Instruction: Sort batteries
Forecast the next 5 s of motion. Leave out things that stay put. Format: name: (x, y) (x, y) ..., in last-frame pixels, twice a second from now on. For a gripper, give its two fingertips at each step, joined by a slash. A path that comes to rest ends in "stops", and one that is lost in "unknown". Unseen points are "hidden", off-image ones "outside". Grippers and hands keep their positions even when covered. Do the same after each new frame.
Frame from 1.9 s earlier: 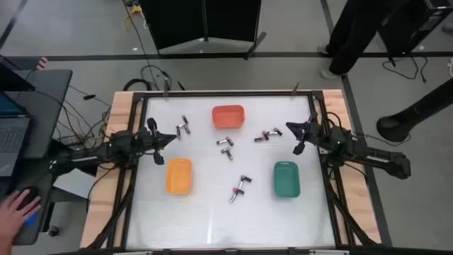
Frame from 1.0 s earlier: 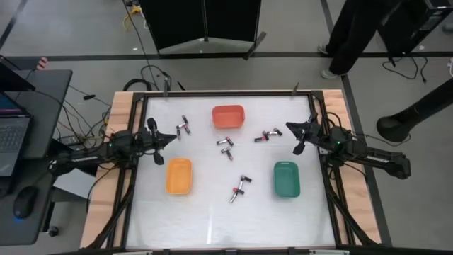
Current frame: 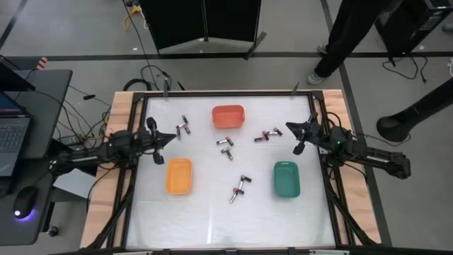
robot's left gripper: (176, 136)/(177, 136) (177, 139)/(177, 140) (190, 138)/(190, 138) (193, 136)/(193, 136) (191, 132)/(191, 132) (191, 131)/(189, 135) (190, 126)/(187, 131) (189, 128)/(186, 133) (189, 130)/(188, 132) stops

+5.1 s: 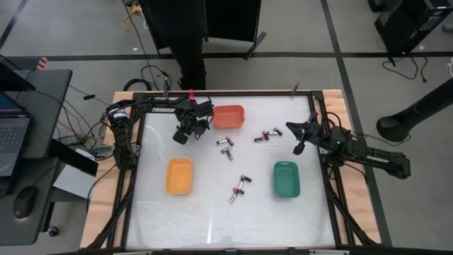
robot's left gripper: (190, 132)/(189, 134) (195, 133)/(194, 135) (197, 143)/(197, 145) (186, 171)/(186, 173) (181, 173)/(180, 175) (182, 173)/(182, 175) (184, 172)/(183, 177) (197, 168)/(197, 169) (227, 160)/(227, 160) (224, 151)/(224, 151) (218, 140)/(218, 140)
robot's right gripper: (286, 124)/(286, 123) (286, 124)/(286, 123) (286, 124)/(286, 123) (286, 124)/(286, 123) (286, 124)/(286, 123) (286, 124)/(286, 123) (286, 124)/(286, 123) (286, 124)/(286, 123) (286, 124)/(287, 123) (288, 122)/(288, 120) (292, 117)/(293, 116)

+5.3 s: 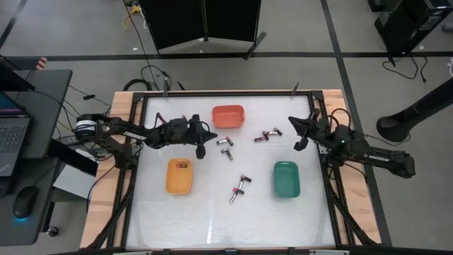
robot's right gripper: (288, 118)/(288, 117) (283, 123)/(284, 123) (283, 132)/(286, 129) (280, 133)/(284, 129) (278, 136)/(281, 132) (282, 134)/(283, 132) (286, 141)/(288, 139) (292, 178)/(293, 176) (285, 178)/(286, 176) stops

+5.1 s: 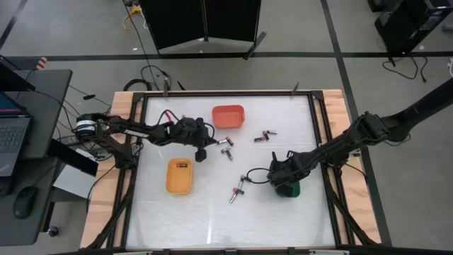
silver battery: (222, 142) (222, 142) (222, 142) (222, 142) (222, 142) (220, 142) (222, 129) (224, 118) stops
robot's left gripper: (217, 142)/(217, 142) (219, 144)/(220, 149) (218, 139)/(220, 145) (220, 139)/(221, 144) (222, 140)/(224, 145) (221, 141)/(222, 143) (221, 130)/(221, 133) (226, 118)/(226, 120) (226, 118)/(227, 120) (226, 119)/(227, 121) (227, 113)/(228, 118)
robot's right gripper: (284, 179)/(286, 173) (284, 170)/(286, 163) (282, 166)/(284, 159) (281, 164)/(284, 157) (281, 164)/(284, 157) (281, 165)/(283, 158) (281, 165)/(283, 158) (279, 165)/(281, 159) (277, 165)/(280, 159) stops

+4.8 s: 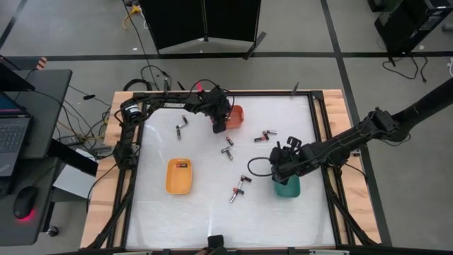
robot's left gripper: (226, 116)/(227, 120) (231, 115)/(231, 120) (222, 132)/(222, 135) (217, 143)/(217, 147) stops
robot's right gripper: (277, 162)/(279, 156) (271, 165)/(273, 159) (256, 171)/(258, 166) (251, 173)/(253, 168) (253, 172)/(255, 164) (251, 172)/(253, 165) (250, 171)/(250, 171) (248, 179)/(250, 173) (247, 181)/(249, 174) stops

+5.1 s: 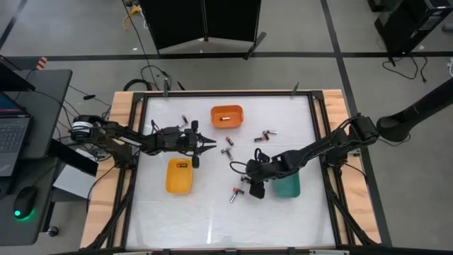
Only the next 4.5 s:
robot's right gripper: (247, 183)/(249, 175) (247, 181)/(249, 173) (247, 180)/(250, 173) (248, 176)/(249, 172) (248, 173)/(249, 171) (274, 176)/(275, 174) (293, 179)/(293, 177) (290, 179)/(290, 176) (290, 180)/(291, 172) (271, 157)/(271, 151)

